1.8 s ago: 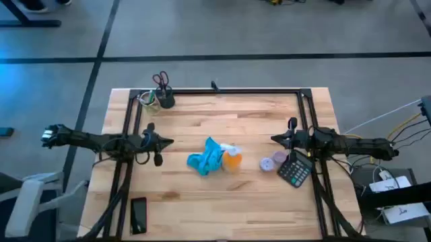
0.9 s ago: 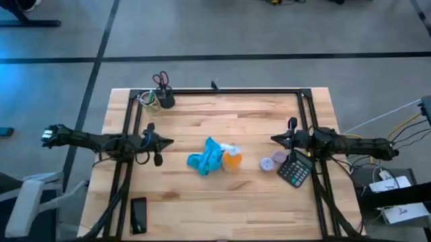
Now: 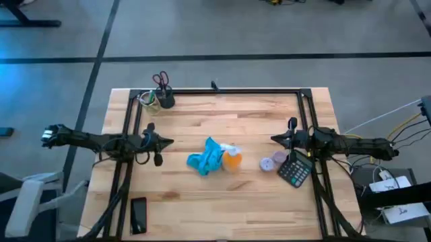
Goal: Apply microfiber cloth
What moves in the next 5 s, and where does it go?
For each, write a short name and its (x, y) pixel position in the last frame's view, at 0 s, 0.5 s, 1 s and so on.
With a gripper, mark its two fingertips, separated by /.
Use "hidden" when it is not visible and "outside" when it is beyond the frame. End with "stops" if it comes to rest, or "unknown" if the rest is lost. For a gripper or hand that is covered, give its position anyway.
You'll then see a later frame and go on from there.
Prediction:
left gripper: (174, 141)/(174, 142) (174, 141)/(174, 142) (174, 141)/(174, 142) (174, 141)/(174, 142) (175, 143)/(175, 144) (175, 159)/(174, 161) (169, 190)/(168, 193) (161, 206)/(157, 210) (152, 209)/(140, 217) (147, 211)/(132, 217) (146, 213)/(131, 217)
right gripper: (271, 137)/(271, 138) (271, 136)/(271, 137) (272, 142)/(272, 143) (273, 145)/(273, 147) (267, 148)/(267, 149) (261, 151)/(261, 153) (258, 155)/(258, 156) stops

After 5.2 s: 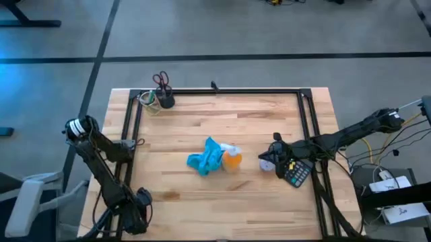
smartphone with pink case: (139, 216) (148, 212) (157, 209) (164, 204) (169, 199) (170, 199) (177, 196) (182, 195) (187, 194) (192, 194) (193, 193)
left gripper: (146, 214)/(131, 216) (153, 211)/(143, 214) (159, 207)/(155, 212) (164, 202)/(162, 207) (167, 198)/(166, 202) (167, 197)/(166, 201) (173, 196)/(172, 200) (178, 194)/(178, 198) (183, 192)/(183, 198) (187, 188)/(187, 196) (187, 187)/(188, 195)
right gripper: (258, 156)/(258, 157) (258, 156)/(258, 157) (258, 156)/(258, 157) (257, 154)/(257, 155) (252, 153)/(252, 154) (238, 165)/(238, 167) (221, 192)/(221, 193) (212, 193)/(213, 196) (200, 192)/(201, 198) (195, 191)/(196, 197) (194, 191)/(195, 196)

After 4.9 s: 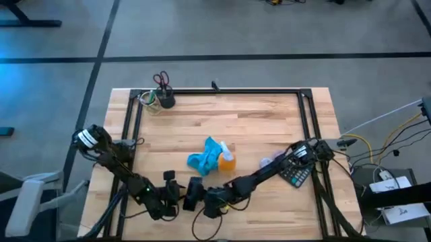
smartphone with pink case: (193, 194) (193, 193) (191, 190) (189, 189) (190, 189) (193, 188) (195, 187) (196, 183) (194, 178) (193, 172) (197, 156)
left gripper: (187, 188)/(188, 196) (189, 186)/(189, 194) (182, 186)/(182, 195) (179, 184)/(179, 194) (182, 180)/(183, 193) (191, 179)/(191, 191) (199, 178)/(198, 189) (202, 175)/(201, 185) (202, 171)/(201, 179) (201, 167)/(201, 173) (205, 150)/(205, 155)
right gripper: (194, 191)/(195, 196) (194, 192)/(195, 196) (193, 187)/(194, 192) (193, 186)/(194, 190) (196, 185)/(196, 190) (199, 185)/(199, 190) (203, 185)/(202, 189) (206, 184)/(205, 189) (210, 183)/(210, 190) (214, 182)/(214, 190) (237, 157)/(238, 169)

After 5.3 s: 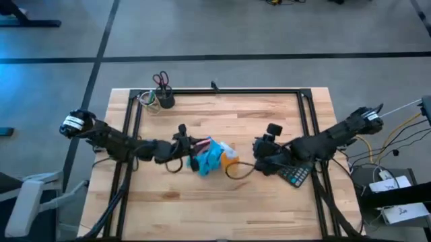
smartphone with pink case: (200, 145) (202, 142) (201, 143) (200, 144) (198, 146) (198, 146) (196, 146) (194, 147) (193, 148) (192, 149) (187, 143)
orange spray bottle: (229, 159) (228, 161) (216, 173) (215, 174) (214, 175) (212, 175) stops
left gripper: (208, 138)/(208, 143) (211, 133)/(211, 138) (209, 135)/(209, 140) (209, 136)/(209, 141) (207, 138)/(207, 142) (206, 138)/(206, 142) (204, 137)/(204, 142) (202, 138)/(202, 143) (200, 138)/(201, 143) (198, 138)/(199, 143) (191, 132)/(193, 136)
right gripper: (254, 138)/(255, 153) (234, 147)/(234, 156) (227, 166)/(228, 175) (226, 159)/(226, 173) (218, 160)/(218, 179) (213, 162)/(212, 180) (208, 163)/(210, 182) (206, 166)/(209, 184) (205, 166)/(209, 185) (203, 166)/(209, 185) (204, 167)/(212, 180)

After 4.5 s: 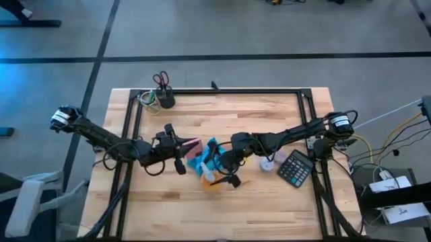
smartphone with pink case: (192, 149) (187, 143) (186, 142) (186, 145) (188, 147) (192, 149) (195, 152) (191, 147) (187, 142) (185, 142) (186, 148)
orange spray bottle: (211, 177) (209, 177) (209, 176) (210, 177) (211, 180) (211, 181) (211, 179) (210, 176) (208, 173) (211, 169) (219, 162)
left gripper: (198, 138)/(199, 143) (191, 132)/(193, 136) (189, 134)/(191, 138) (191, 144)/(192, 149) (197, 156)/(197, 160) (201, 162)/(202, 165) (203, 165)/(204, 169) (199, 160)/(200, 164) (195, 156)/(197, 159) (192, 154)/(194, 157) (192, 157)/(194, 161)
right gripper: (203, 166)/(209, 185) (204, 167)/(212, 180) (204, 165)/(212, 177) (204, 166)/(213, 180) (206, 168)/(214, 184) (206, 169)/(215, 184) (206, 168)/(215, 184) (205, 167)/(214, 180) (205, 165)/(212, 177) (211, 160)/(217, 171) (228, 149)/(230, 160)

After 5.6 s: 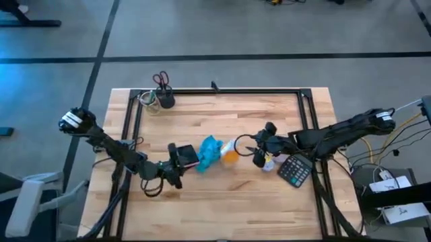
smartphone with pink case: (187, 156) (195, 161) (201, 162) (202, 160) (202, 160) (203, 161) (203, 162) (203, 163) (203, 163) (199, 161) (193, 158)
left gripper: (191, 161)/(193, 166) (203, 162)/(203, 167) (210, 161)/(209, 166) (210, 159)/(210, 165) (211, 160)/(210, 165) (212, 160)/(211, 165) (212, 161)/(211, 166) (212, 161)/(211, 167) (211, 162)/(211, 167) (207, 161)/(207, 167) (201, 160)/(201, 165)
right gripper: (249, 136)/(246, 147) (251, 140)/(247, 151) (250, 142)/(245, 152) (244, 140)/(238, 149) (238, 136)/(231, 146) (232, 134)/(226, 142) (226, 131)/(220, 137) (221, 165)/(226, 182) (220, 178)/(225, 193) (221, 177)/(224, 193) (224, 163)/(223, 182)

